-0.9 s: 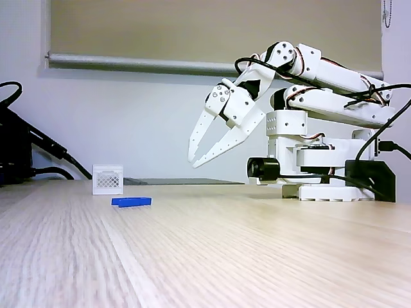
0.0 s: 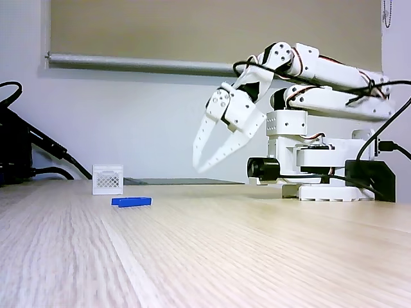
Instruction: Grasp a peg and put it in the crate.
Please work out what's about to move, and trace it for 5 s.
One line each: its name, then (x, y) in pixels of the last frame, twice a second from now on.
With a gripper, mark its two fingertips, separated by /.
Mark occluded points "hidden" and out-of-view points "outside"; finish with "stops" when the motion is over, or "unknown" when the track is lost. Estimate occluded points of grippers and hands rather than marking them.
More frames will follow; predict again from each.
blue peg: (132, 202) (132, 202) (132, 202) (132, 202) (132, 202) (132, 202) (122, 193) (92, 149) (100, 143) (100, 150) (105, 150)
gripper: (197, 169)/(197, 169) (191, 170)/(190, 170) (158, 170)/(158, 170) (146, 175)/(148, 176) (111, 172)/(132, 177) (115, 201)/(134, 207) (124, 201)/(127, 202) (82, 143)/(83, 144) (104, 142)/(102, 141) (102, 149)/(100, 148) (108, 149)/(106, 148)

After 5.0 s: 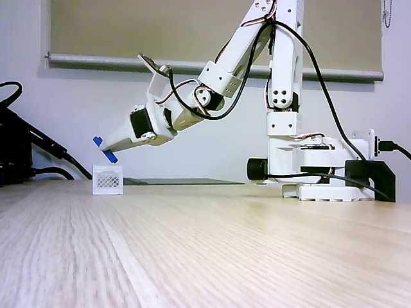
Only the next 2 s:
blue peg: (105, 150) (109, 180) stops
gripper: (108, 149)/(106, 148) (107, 149)/(101, 148) (100, 135)/(100, 134) (174, 138)/(174, 138) (200, 162)/(200, 162)

